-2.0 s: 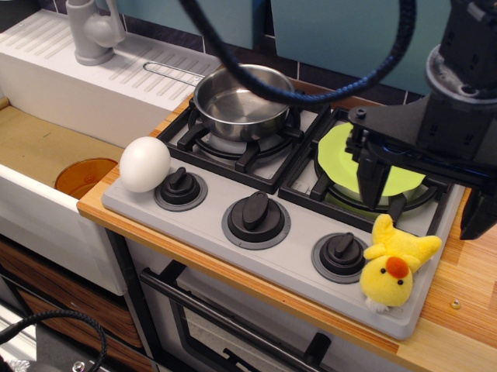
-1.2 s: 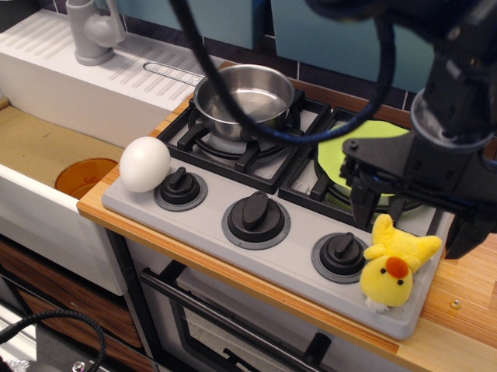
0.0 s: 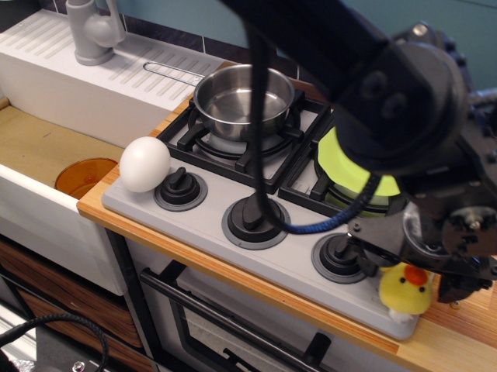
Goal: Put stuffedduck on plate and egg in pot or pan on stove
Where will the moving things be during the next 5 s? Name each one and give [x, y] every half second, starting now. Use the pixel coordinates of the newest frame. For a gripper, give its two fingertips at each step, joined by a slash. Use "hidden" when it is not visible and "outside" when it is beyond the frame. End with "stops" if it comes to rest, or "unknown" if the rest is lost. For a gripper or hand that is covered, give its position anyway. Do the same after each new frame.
yellow stuffed duck: [412, 274] [418, 277] [462, 215] [442, 191] [422, 167] [402, 143] [414, 164] stops
black robot gripper: [369, 275]/[443, 301] [386, 280]/[443, 298] [426, 222]/[488, 239] [406, 198]/[468, 214] [387, 174]/[447, 190] [368, 149]/[427, 165] [379, 152]/[453, 174] [359, 134]/[433, 161] [352, 129]/[427, 157] [246, 87]/[311, 113] [191, 69]/[248, 96]

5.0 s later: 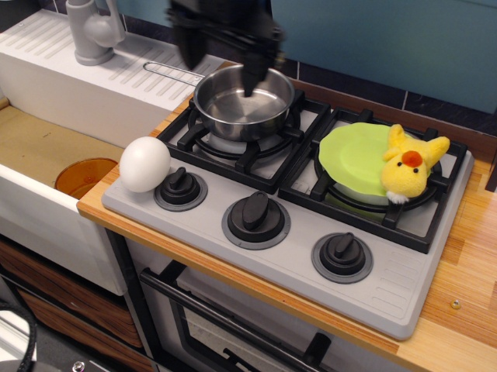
white egg: [144, 164] [144, 164] [144, 164] [144, 164] [137, 164] [137, 166] [141, 160] [140, 161] [145, 158] [150, 159] [186, 108]
black robot gripper: [191, 69]/[248, 96] [145, 89]/[201, 113] [121, 107]/[180, 131] [106, 114]/[163, 134] [104, 128]/[158, 146] [109, 145]/[164, 164] [112, 160]/[166, 178] [112, 162]/[167, 178] [119, 160]/[172, 175] [123, 158]/[180, 174] [159, 109]/[215, 124]

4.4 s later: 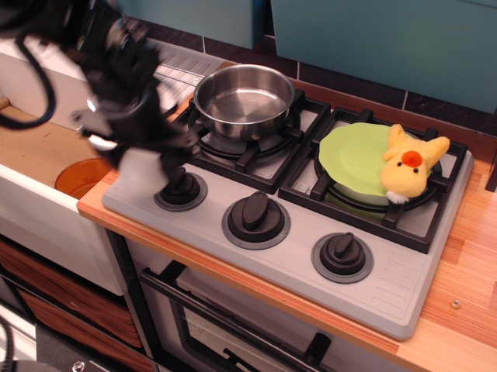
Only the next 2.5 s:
white egg: [143, 169] [179, 118] [215, 68] [230, 60] [231, 80] [232, 101]
black robot gripper: [116, 168]/[172, 184] [152, 118]/[208, 134] [188, 69]/[244, 83] [208, 55]/[265, 70] [216, 66]/[276, 82] [224, 76]/[288, 94]

